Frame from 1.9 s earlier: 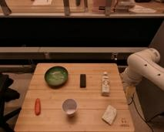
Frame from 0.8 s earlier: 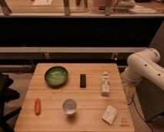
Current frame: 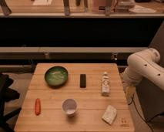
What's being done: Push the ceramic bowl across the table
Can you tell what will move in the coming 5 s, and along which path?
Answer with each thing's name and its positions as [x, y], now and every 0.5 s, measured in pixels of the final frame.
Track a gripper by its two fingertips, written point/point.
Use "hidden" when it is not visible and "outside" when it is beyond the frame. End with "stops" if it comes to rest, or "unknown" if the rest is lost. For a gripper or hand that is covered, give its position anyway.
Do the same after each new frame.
robot's right gripper: [128, 97]/[123, 78] [118, 92]/[113, 74] [113, 88]/[108, 71] [108, 85]/[103, 69] [104, 83]/[98, 67] [101, 83]/[95, 67] [99, 82]/[93, 67] [97, 81]/[91, 66] [96, 81]/[90, 66] [95, 81]/[89, 67] [94, 82]/[88, 67]

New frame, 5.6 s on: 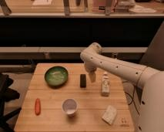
robot's right gripper: [93, 82]/[87, 68] [93, 83]/[87, 69] [93, 83]/[87, 69] [93, 83]/[86, 70] [92, 84]/[86, 71] [92, 85]/[86, 71] [92, 85]/[86, 72] [92, 86]/[86, 73] [92, 86]/[85, 73] stops

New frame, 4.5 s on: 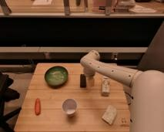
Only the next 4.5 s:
green ceramic bowl: [56, 77] [56, 77] [56, 77] [56, 77] [56, 77] [56, 77] [56, 77] [56, 77] [52, 77] [48, 76]
black rectangular eraser: [83, 81] [83, 81] [83, 81] [83, 81] [82, 80] [80, 78] [79, 77] [73, 78] [66, 79] [60, 80]
robot's right gripper: [92, 87]/[85, 74] [92, 87]/[85, 75] [89, 86]/[85, 77] [88, 84]/[85, 78] [86, 79]/[85, 78] [84, 78]/[83, 77] [81, 78]/[80, 77] [77, 78]/[77, 77] [70, 79]/[69, 78] [67, 79]/[66, 78]

